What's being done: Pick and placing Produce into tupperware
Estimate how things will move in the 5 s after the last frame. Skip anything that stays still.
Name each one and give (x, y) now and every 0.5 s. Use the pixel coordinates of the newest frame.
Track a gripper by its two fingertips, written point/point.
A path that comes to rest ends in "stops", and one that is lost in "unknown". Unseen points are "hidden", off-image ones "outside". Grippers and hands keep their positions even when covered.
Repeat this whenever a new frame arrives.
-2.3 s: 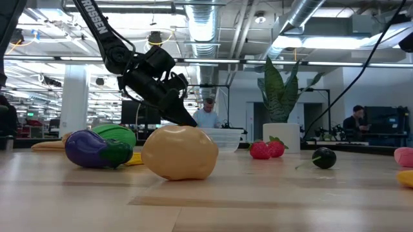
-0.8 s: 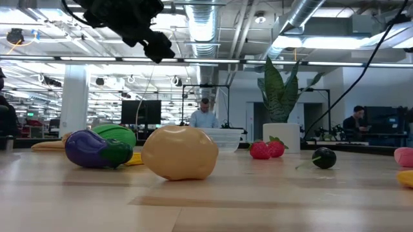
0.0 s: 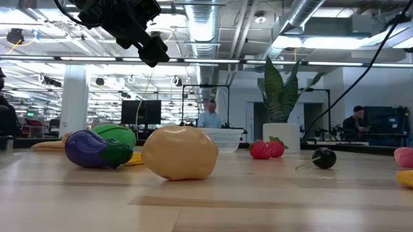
pink toy produce: (407, 157) (407, 157) (407, 157) (407, 157) (407, 157) (393, 145) (364, 121) (331, 94) (285, 90) (241, 90) (213, 106)
robot's left gripper: (168, 58)/(150, 41) (171, 57)/(154, 41) (171, 57)/(154, 41) (171, 57)/(154, 41) (171, 57)/(154, 41) (171, 57)/(154, 41) (171, 57)/(154, 41) (175, 55)/(160, 41) (174, 67)/(163, 57) (162, 78)/(150, 69) (155, 79)/(143, 69)
robot's right gripper: outside outside (402, 165)/(403, 160) (403, 165)/(403, 162) (403, 165)/(402, 162) (387, 151)/(387, 149) (366, 131)/(366, 130) (320, 99)/(321, 97) (273, 96)/(276, 96) (231, 92)/(234, 93) (204, 107)/(210, 108)

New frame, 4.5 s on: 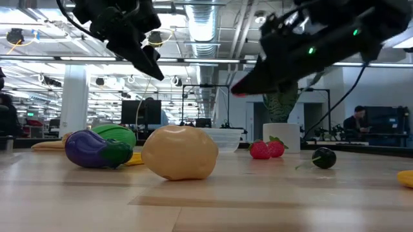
pink toy produce: (241, 90) (213, 106) (210, 111) (208, 116) (205, 117) (203, 115) hidden (214, 146) stops
robot's left gripper: (162, 78)/(150, 69) (155, 79)/(143, 69) (149, 65)/(137, 54) (149, 63)/(136, 52) (149, 63)/(136, 52) (149, 63)/(136, 52) (149, 63)/(136, 52) (129, 91)/(113, 79) (137, 84)/(123, 67) (130, 95)/(122, 75) (123, 100)/(131, 81)
robot's right gripper: (231, 92)/(234, 93) (204, 107)/(210, 108) (200, 116)/(205, 117) (200, 118)/(205, 119) (198, 116)/(203, 117) (195, 114)/(200, 115) (189, 109)/(201, 112) (179, 97)/(188, 102) (181, 79)/(189, 85) (225, 7)/(223, 22) outside/(261, 11)

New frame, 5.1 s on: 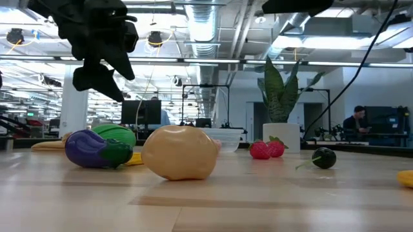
green toy vegetable: (111, 139) (111, 139) (111, 139) (103, 140) (98, 141) (97, 142) (98, 142) (97, 142) (96, 142) (100, 142) (100, 142)
purple toy eggplant: (97, 150) (97, 150) (97, 150) (97, 150) (97, 150) (97, 150) (97, 150) (97, 150) (95, 150) (44, 156) (35, 157)
robot's left gripper: (122, 100)/(130, 80) (105, 125)/(117, 108) (107, 137)/(120, 123) (116, 150)/(125, 138) (115, 145)/(104, 135) (117, 145)/(109, 135) (111, 146)/(106, 136) (115, 146)/(111, 137) (112, 157)/(103, 150) (111, 161)/(100, 156) (111, 161)/(100, 157)
robot's right gripper: outside/(264, 10) outside/(281, 7) outside/(280, 8) (288, 3)/(280, 12) (289, 6)/(281, 15) stops

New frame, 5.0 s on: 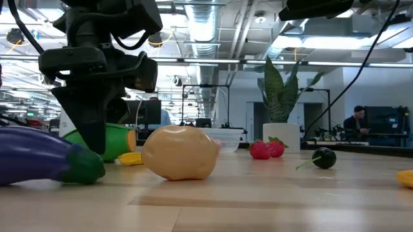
green toy vegetable: (100, 142) (99, 142) (106, 139) (151, 94) (182, 79) (200, 81) (209, 85) (213, 101) (217, 117) (217, 127) (216, 138)
purple toy eggplant: (35, 157) (29, 162) (36, 157) (33, 158) (29, 159) stops
robot's left gripper: (111, 161)/(100, 157) (110, 161)/(101, 159) (120, 153)/(110, 150) (158, 104)/(152, 101) (188, 89)/(188, 88) (205, 86)/(207, 83) (216, 95)/(219, 91) (220, 122)/(226, 118) (221, 127)/(228, 123) (220, 128)/(227, 124) (218, 127)/(225, 121)
robot's right gripper: (287, 9)/(280, 18) (287, 9)/(280, 18) (287, 9)/(280, 18) (289, 11)/(282, 20) (293, 22)/(286, 29) (302, 38)/(296, 47) (309, 49)/(303, 58) (309, 50)/(304, 59) stops

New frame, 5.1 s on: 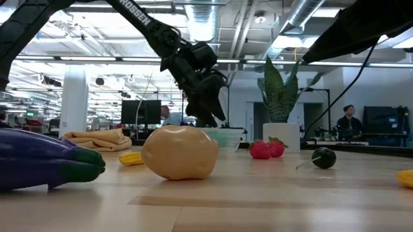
robot's left gripper: (217, 126)/(223, 119) (216, 112)/(217, 103) (177, 104)/(175, 90) (146, 99)/(137, 81) (118, 95)/(95, 90) (81, 57)/(60, 43) (51, 81)/(13, 50) (54, 91)/(24, 63) (51, 79)/(5, 48) (14, 133)/outside (1, 161)/outside
robot's right gripper: (311, 54)/(305, 61) (311, 55)/(305, 62) (311, 56)/(305, 63) (301, 62)/(298, 67) (303, 62)/(299, 67) (293, 57)/(291, 62) (281, 61)/(281, 65) (278, 62)/(279, 65) (278, 62)/(279, 65) stops

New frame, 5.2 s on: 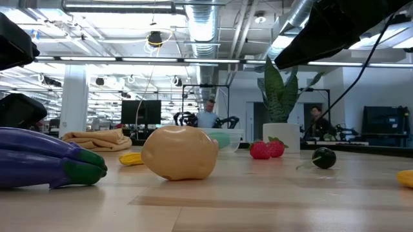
small red toy fruit: hidden hidden hidden hidden hidden hidden hidden hidden hidden (169, 82) (182, 99)
robot's left gripper: (5, 167)/outside (13, 163)/outside outside outside (4, 160)/outside outside outside (79, 143)/(64, 146) (150, 87)/(149, 89) (170, 79)/(171, 79) (188, 101)/(191, 101)

